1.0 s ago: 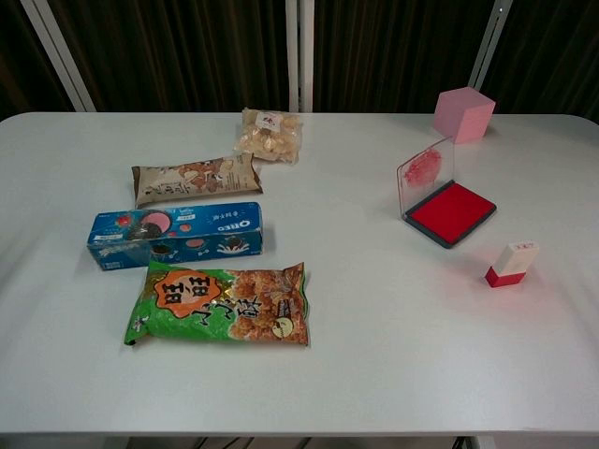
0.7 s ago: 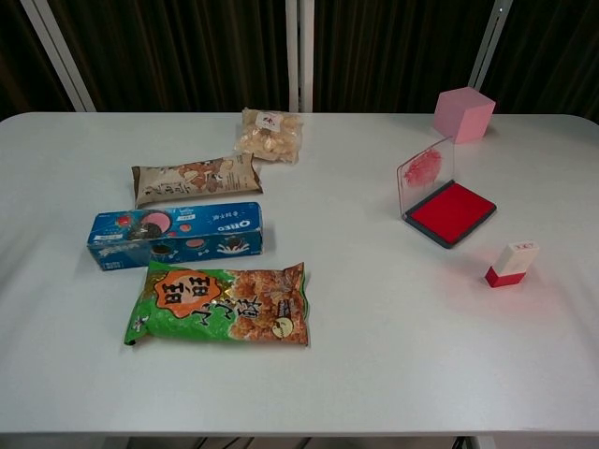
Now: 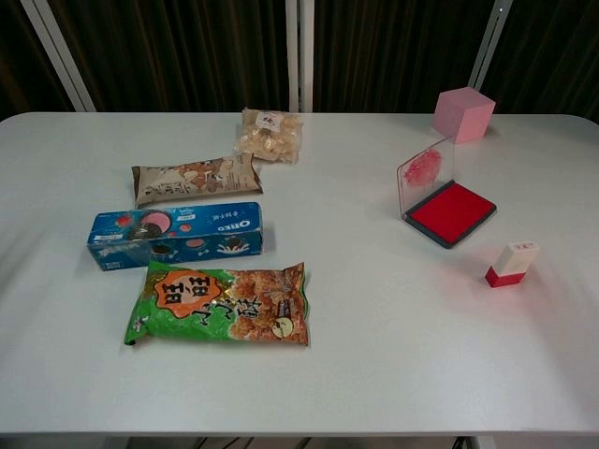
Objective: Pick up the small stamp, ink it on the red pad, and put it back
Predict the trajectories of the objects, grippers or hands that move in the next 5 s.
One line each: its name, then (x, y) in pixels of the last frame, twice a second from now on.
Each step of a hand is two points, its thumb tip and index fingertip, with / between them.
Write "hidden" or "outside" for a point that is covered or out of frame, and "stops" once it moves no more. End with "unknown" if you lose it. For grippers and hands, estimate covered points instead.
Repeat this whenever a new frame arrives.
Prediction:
small white and red stamp: (512, 264) (512, 264) (512, 264) (512, 264) (512, 263) (512, 259) (512, 246) (504, 192) (475, 191) (462, 198) (461, 190)
right robot hand: outside (577, 277)/(520, 176) (536, 286)/(504, 235) (523, 280)/(502, 245) (513, 271)/(499, 245) (512, 265)/(503, 246) (513, 252)/(505, 233) (503, 198)/(496, 179) (473, 195)/(465, 180) (462, 203)/(453, 185) (461, 195)/(453, 178)

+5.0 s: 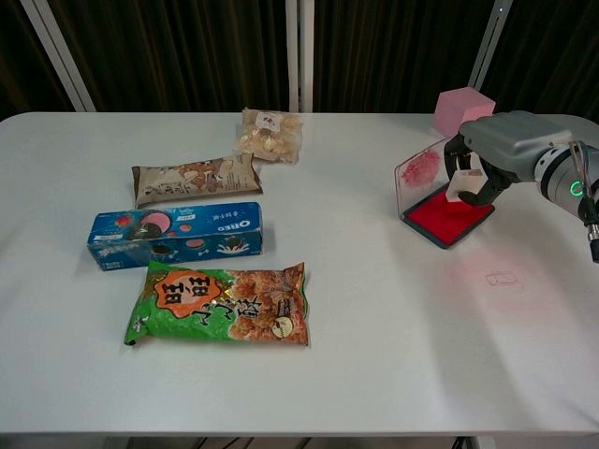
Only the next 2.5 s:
small white and red stamp: (461, 190) (507, 198) (521, 261) (517, 264) stops
right robot hand: (461, 195)/(453, 178) (506, 204)/(497, 186) (521, 266)/(512, 248) (517, 270)/(507, 251) (517, 273)/(500, 247) (520, 276)/(492, 239)

